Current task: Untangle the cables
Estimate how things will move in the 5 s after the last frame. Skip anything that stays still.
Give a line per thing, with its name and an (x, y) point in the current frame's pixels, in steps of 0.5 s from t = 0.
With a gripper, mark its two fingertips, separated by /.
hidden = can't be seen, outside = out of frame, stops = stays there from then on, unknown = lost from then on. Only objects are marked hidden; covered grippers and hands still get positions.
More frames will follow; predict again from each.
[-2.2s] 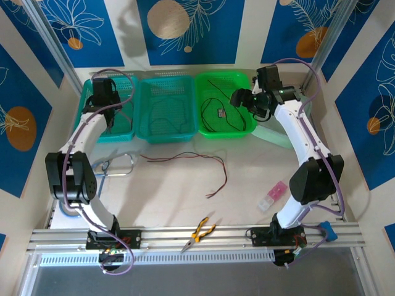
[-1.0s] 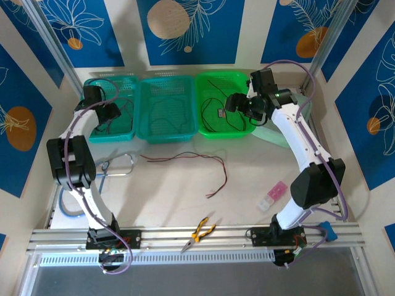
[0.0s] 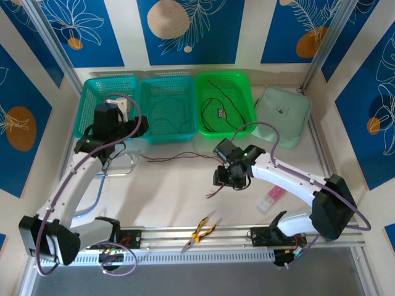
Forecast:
red wire: (197, 164) (197, 164) (197, 164) (197, 164) (197, 164) (197, 164) (197, 164) (197, 164) (196, 164) (194, 162) (187, 158)
black wire: (199, 164) (199, 164) (199, 164) (199, 164) (199, 164) (199, 164) (199, 164) (199, 164) (199, 164) (196, 162) (190, 158)
robot's left gripper: (130, 122)/(145, 121) (144, 141)/(158, 141) (141, 142)/(156, 142) (140, 142)/(155, 142) (140, 143)/(155, 143) (144, 147)/(158, 148) (144, 148)/(159, 149) (144, 148)/(159, 149) (147, 150)/(162, 151) (151, 156)/(165, 158) (171, 171)/(182, 172)
robot's right gripper: (219, 182)/(231, 184) (206, 186)/(215, 190) (207, 190)/(213, 194) (208, 193)/(211, 196) (208, 194)/(210, 196) (215, 191)/(218, 194) (211, 194)/(215, 196) (210, 195)/(214, 197) (211, 196)/(214, 197) (213, 197)/(213, 197) (208, 188)/(209, 188)

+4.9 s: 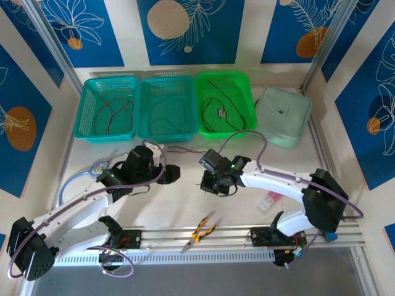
red wire: (188, 158) (185, 157) (185, 157) (185, 157) (185, 156) (183, 152) (179, 152) (176, 152) (173, 152) (175, 152) (178, 152)
black wire: (190, 158) (189, 158) (188, 158) (188, 158) (188, 157) (186, 153) (182, 153) (178, 153) (175, 154) (176, 153) (178, 153)
robot's left gripper: (168, 169)/(179, 171) (186, 179)/(196, 180) (195, 177)/(204, 179) (199, 180)/(206, 181) (204, 178)/(204, 178) (199, 149)/(200, 149) (172, 126)/(173, 126) (179, 130)/(179, 130) (182, 133)/(183, 133) stops
robot's right gripper: (208, 189)/(208, 189) (212, 186)/(212, 186) (212, 186)/(212, 186) (211, 186)/(211, 186) (212, 183)/(212, 183) (217, 153)/(217, 153) (230, 117)/(230, 117) (210, 131)/(216, 131) (190, 150)/(199, 137) (191, 132)/(198, 123) (191, 126)/(192, 124)

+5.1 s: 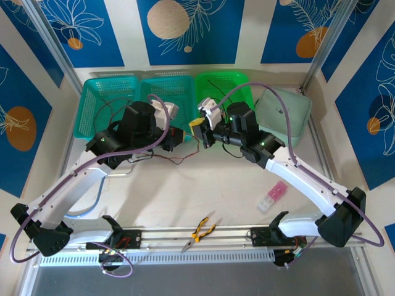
red wire: (178, 152) (193, 138) (206, 126) (183, 139) (181, 153) (177, 150) (173, 147) stops
black wire: (178, 153) (199, 137) (238, 118) (252, 114) (279, 116) (269, 102) (259, 88) (246, 84) (232, 85) (224, 90) (225, 98)
robot's left gripper: (183, 133)/(183, 133) (171, 127)/(172, 127) (148, 125)/(148, 125) (126, 152)/(126, 152) (114, 156)/(114, 156) (118, 158)/(118, 158) (119, 158)/(120, 158) stops
robot's right gripper: (192, 125)/(192, 124) (221, 106)/(221, 106) (281, 91)/(281, 91) (319, 83)/(319, 83) (355, 76)/(355, 76) (358, 64)/(358, 64) (315, 34)/(316, 35) outside outside (230, 68)/(230, 68) (233, 101)/(233, 101)

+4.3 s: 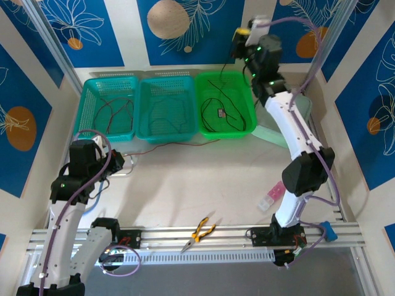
red wire: (172, 146) (171, 146) (171, 147) (171, 147) (164, 150) (136, 111) (106, 80) (90, 48) (101, 67) (117, 95) (122, 106)
black wire: (224, 86) (225, 95) (225, 103) (226, 111) stops
robot's left gripper: (121, 157)/(121, 157) (121, 157)/(121, 157) (121, 157)/(121, 157) (120, 155)/(120, 154) (117, 143)/(117, 143) (100, 89)/(100, 89) (72, 36)/(73, 36) (58, 9)/(59, 9) (87, 52)/(88, 52) (94, 73)/(94, 73) (101, 94)/(101, 94)
robot's right gripper: (239, 31)/(239, 31) (233, 87)/(233, 87) (232, 111)/(235, 112) (231, 102)/(247, 107) (237, 75)/(257, 82) (233, 75)/(253, 82) (226, 77)/(245, 83) (226, 78)/(246, 83) (227, 78)/(247, 83) (229, 79)/(249, 84) (231, 82)/(252, 87)

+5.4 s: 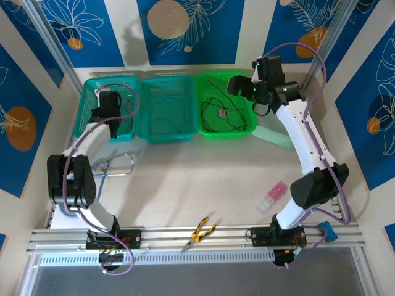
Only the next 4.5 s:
robot's left gripper: (102, 112)/(102, 112) (111, 115)/(111, 115) (113, 122)/(113, 122) (102, 116)/(115, 110) (93, 104)/(113, 95) (110, 111)/(130, 104) (118, 125)/(140, 123) (118, 133)/(141, 136) (120, 139)/(142, 142) (119, 142)/(141, 145)
robot's right gripper: (233, 87)/(253, 93) (234, 89)/(254, 94) (235, 90)/(255, 95) (234, 90)/(254, 96) (236, 89)/(257, 95) (239, 105)/(261, 110) (244, 131)/(265, 133) (253, 139)/(274, 141) (258, 139)/(279, 141) (254, 137)/(274, 138)

